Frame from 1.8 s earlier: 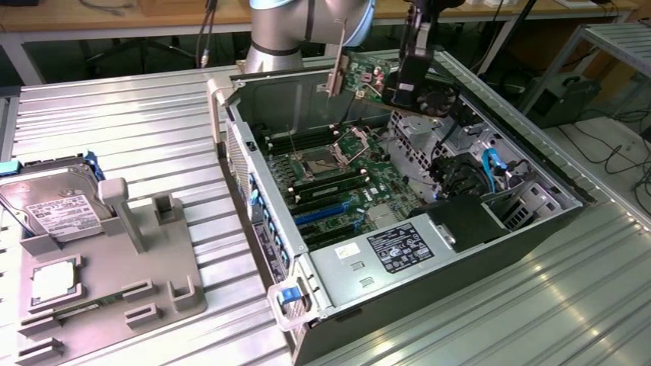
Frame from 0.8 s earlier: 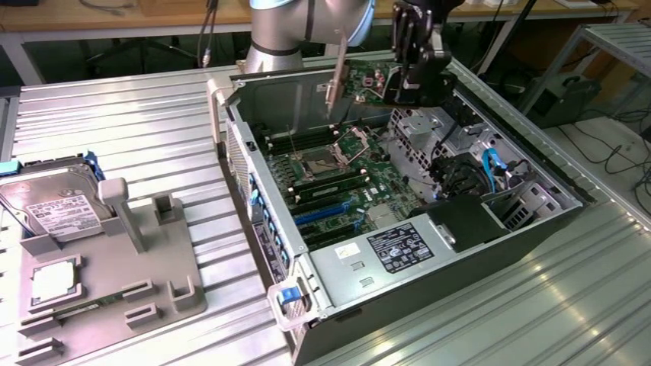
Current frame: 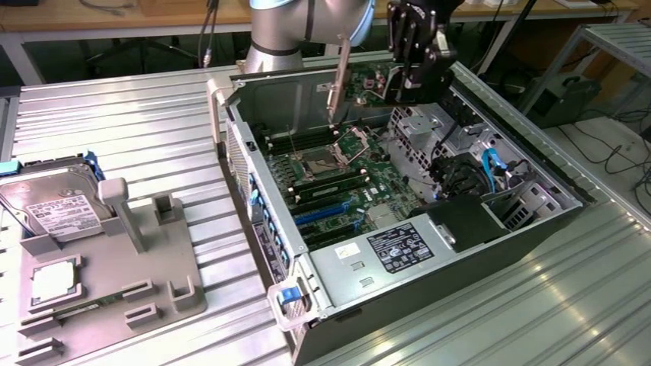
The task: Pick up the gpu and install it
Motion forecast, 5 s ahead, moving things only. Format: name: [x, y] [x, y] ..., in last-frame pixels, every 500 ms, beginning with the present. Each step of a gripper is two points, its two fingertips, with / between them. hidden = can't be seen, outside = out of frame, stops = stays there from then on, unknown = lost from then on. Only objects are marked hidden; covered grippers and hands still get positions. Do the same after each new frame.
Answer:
green graphics card with fan: [393, 83] [391, 86] [390, 89] [389, 92] [387, 95] [385, 98] [382, 100] [379, 103] [374, 110] [366, 119] [357, 133]
gripper: [399, 90]/[405, 99] [398, 90]/[404, 98] [396, 92]/[403, 100] [394, 94]/[401, 102] [392, 96]/[399, 104] [390, 98]/[398, 106] [387, 106]/[394, 114] [385, 108]/[392, 117] [382, 112]/[389, 121] [367, 126]/[373, 134] [363, 139]/[369, 148]

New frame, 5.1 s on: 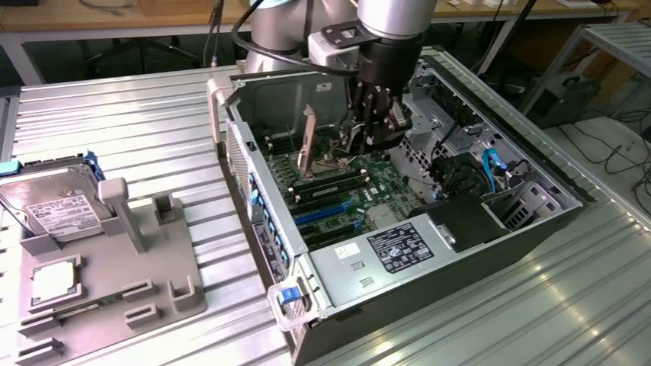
green graphics card with fan: [355, 136] [352, 142] [349, 147] [345, 153] [342, 159] [343, 165] [340, 173] [334, 183] [328, 191] stops
gripper: [361, 141]/[367, 150] [359, 145]/[365, 154] [359, 152]/[364, 160] [355, 157]/[360, 165] [350, 163]/[355, 173] [351, 167]/[357, 176] [345, 175]/[351, 184] [339, 187]/[344, 196] [333, 195]/[338, 204] stops

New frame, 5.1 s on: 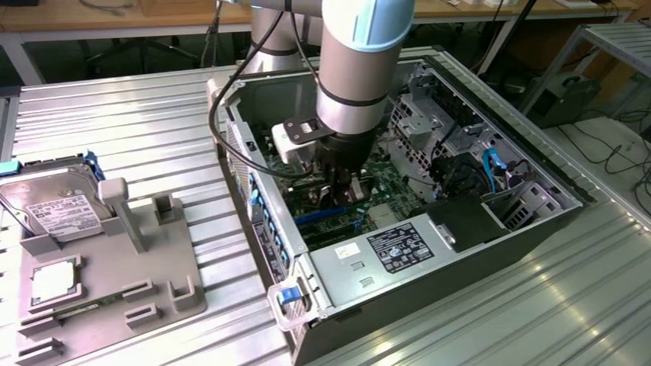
green graphics card with fan: [325, 193] [323, 195] [322, 197] [321, 199] [321, 198] [321, 199] [320, 201] stops

